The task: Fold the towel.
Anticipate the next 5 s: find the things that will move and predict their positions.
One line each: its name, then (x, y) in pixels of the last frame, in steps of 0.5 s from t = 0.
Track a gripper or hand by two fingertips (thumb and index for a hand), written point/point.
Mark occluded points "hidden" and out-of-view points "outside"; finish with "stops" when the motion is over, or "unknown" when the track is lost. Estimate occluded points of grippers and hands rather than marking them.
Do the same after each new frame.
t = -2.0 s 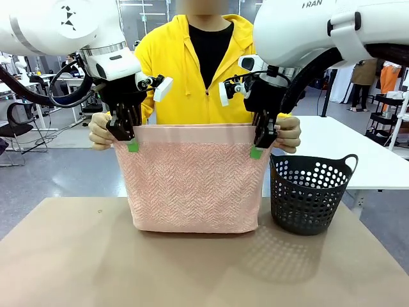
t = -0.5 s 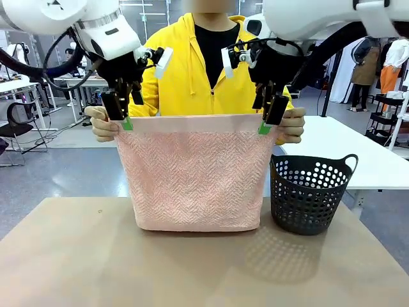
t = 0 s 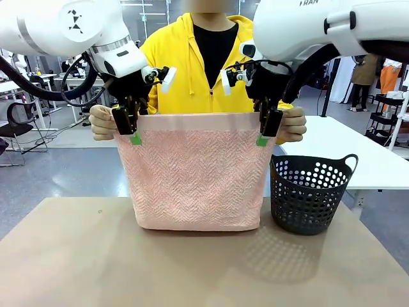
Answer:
pink towel: (197, 170) (197, 171) (196, 171) (196, 172) (195, 173) (195, 173) (194, 172) (194, 164) (194, 153) (194, 142) (195, 150)
hand on the left: (116, 113)/(112, 118) (117, 113)/(112, 119) (117, 114)/(111, 119) (117, 115)/(110, 121) (119, 129)/(112, 136) (131, 193)/(128, 204) (130, 186)/(130, 196) (126, 159)/(126, 169) (123, 131)/(123, 141) (121, 103)/(119, 113) (120, 108)/(118, 114)
hand on the right: (279, 112)/(281, 114) (277, 112)/(280, 115) (277, 112)/(279, 115) (276, 113)/(280, 116) (273, 127)/(277, 132) (261, 192)/(263, 202) (258, 188)/(258, 198) (261, 161)/(261, 171) (267, 132)/(268, 141) (273, 102)/(275, 111) (273, 108)/(281, 117)
robot's left gripper: (137, 143)/(148, 122) (142, 144)/(149, 131) (144, 140)/(146, 138) stops
robot's right gripper: (255, 124)/(260, 144) (255, 133)/(258, 146) (255, 139)/(256, 142) stops

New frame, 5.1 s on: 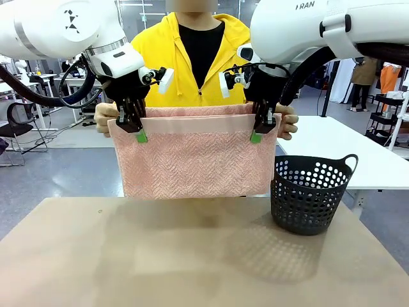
pink towel: (196, 152) (196, 156) (197, 156) (197, 156) (197, 156) (200, 156) (200, 155) (199, 155) (199, 158) (187, 175) (183, 206)
hand on the left: (120, 109)/(118, 114) (119, 116)/(115, 129) (120, 115)/(120, 124) (120, 114)/(120, 124) (119, 113)/(116, 120) (121, 115)/(119, 121) (122, 114)/(117, 120) (123, 112)/(113, 117) (127, 122)/(118, 130) (124, 153)/(117, 162) (127, 194)/(120, 203)
hand on the right: (273, 109)/(282, 118) (273, 113)/(274, 122) (272, 113)/(275, 121) (272, 113)/(275, 121) (273, 114)/(275, 121) (277, 113)/(278, 120) (278, 112)/(277, 119) (279, 110)/(274, 118) (272, 116)/(267, 123) (250, 145)/(246, 153) (242, 188)/(243, 199)
robot's left gripper: (144, 141)/(145, 140) (144, 141)/(145, 140) (145, 141)/(145, 140) (145, 140)/(145, 140) (143, 143)/(146, 137) (138, 142)/(147, 123) (125, 111)/(127, 93) (85, 85)/(61, 73) (77, 83)/(47, 71) stops
robot's right gripper: (254, 141)/(254, 142) (254, 141)/(254, 142) (254, 141)/(254, 142) (254, 141)/(254, 142) (254, 139)/(254, 143) (255, 123)/(259, 143) (275, 95)/(273, 112) (336, 73)/(310, 86) (349, 78)/(317, 89) stops

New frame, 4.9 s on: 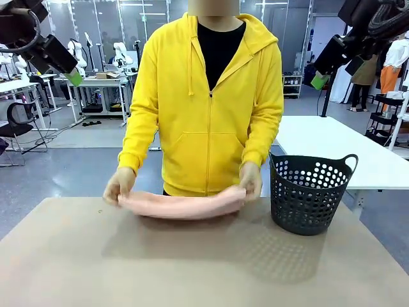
pink towel: (183, 205) (186, 210) (190, 215) (193, 221) (211, 220) (221, 219) (211, 234) (202, 256) (201, 263) stops
black perforated basket: (309, 194) (309, 194) (309, 194) (309, 194) (309, 194) (309, 194) (309, 194) (309, 194) (309, 194) (309, 194) (312, 171)
hand on the left: (125, 194)/(118, 203) (138, 193)/(129, 201) (151, 192)/(140, 199) (164, 191)/(150, 196) (217, 196)/(212, 210) (235, 193)/(238, 207) (180, 182)/(180, 190) (164, 184)/(164, 190) (144, 194)/(143, 201) (150, 202)/(147, 210) (185, 198)/(185, 203)
hand on the right: (242, 186)/(243, 198) (239, 193)/(243, 203) (235, 201)/(243, 207) (232, 208)/(243, 211) (239, 205)/(245, 207) (236, 193)/(243, 205) (224, 215)/(236, 221) (214, 238)/(230, 242) (222, 223)/(231, 237) (267, 172)/(269, 178) (276, 151)/(277, 159)
robot's left gripper: (77, 83)/(48, 71) (77, 83)/(48, 71) (77, 83)/(48, 71) (77, 83)/(48, 71) (78, 83)/(48, 71) (77, 83)/(48, 71) (77, 83)/(48, 71) (77, 83)/(48, 71) (77, 83)/(48, 71) (77, 83)/(48, 71) (82, 103)/(53, 97)

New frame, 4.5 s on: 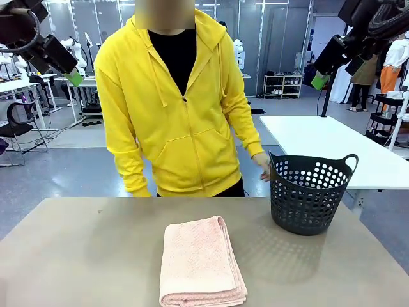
black perforated basket: (309, 194) (312, 171) (314, 149) (316, 130) (320, 126) (323, 123) stops
hand on the left: (150, 202)/(147, 210) (185, 198)/(185, 203) (220, 193)/(224, 196) (248, 189)/(255, 190) (252, 186)/(259, 187) (256, 184)/(262, 185) (257, 186)/(264, 186) (257, 187)/(265, 187) (272, 186)/(272, 192) (269, 180)/(269, 186) (261, 173)/(264, 177)
hand on the right: (267, 172)/(269, 178) (276, 151)/(277, 159) (284, 131)/(286, 139) (293, 114)/(294, 123) (301, 110)/(301, 121) (306, 107)/(306, 121) (305, 107)/(306, 124) outside outside outside outside
robot's left gripper: (77, 83)/(48, 71) (82, 103)/(53, 97) (113, 143)/(87, 146) (138, 178)/(114, 188) (150, 208)/(128, 224) (160, 233)/(141, 251) (170, 236)/(153, 254) (179, 241)/(164, 260) (183, 253)/(183, 253) stops

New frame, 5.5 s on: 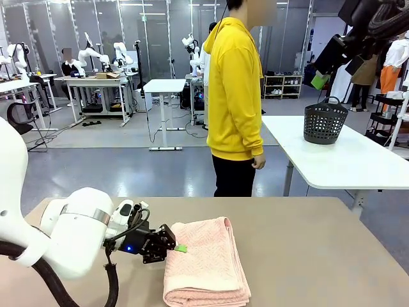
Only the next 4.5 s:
pink towel: (205, 264) (157, 260) (110, 256) (66, 253) (37, 253) (36, 253) (33, 258) stops
hand on the left: (254, 166)/(259, 168) (258, 166)/(265, 168) (263, 167)/(271, 167) (265, 167)/(274, 168) (256, 169)/(261, 172) stops
robot's left gripper: (185, 252)/(183, 255) (178, 244)/(176, 247) (120, 235)/(117, 238) (53, 234)/(50, 236) (22, 237)/(19, 239) (23, 233)/(8, 243) (17, 235)/(3, 243) (13, 237)/outside stops

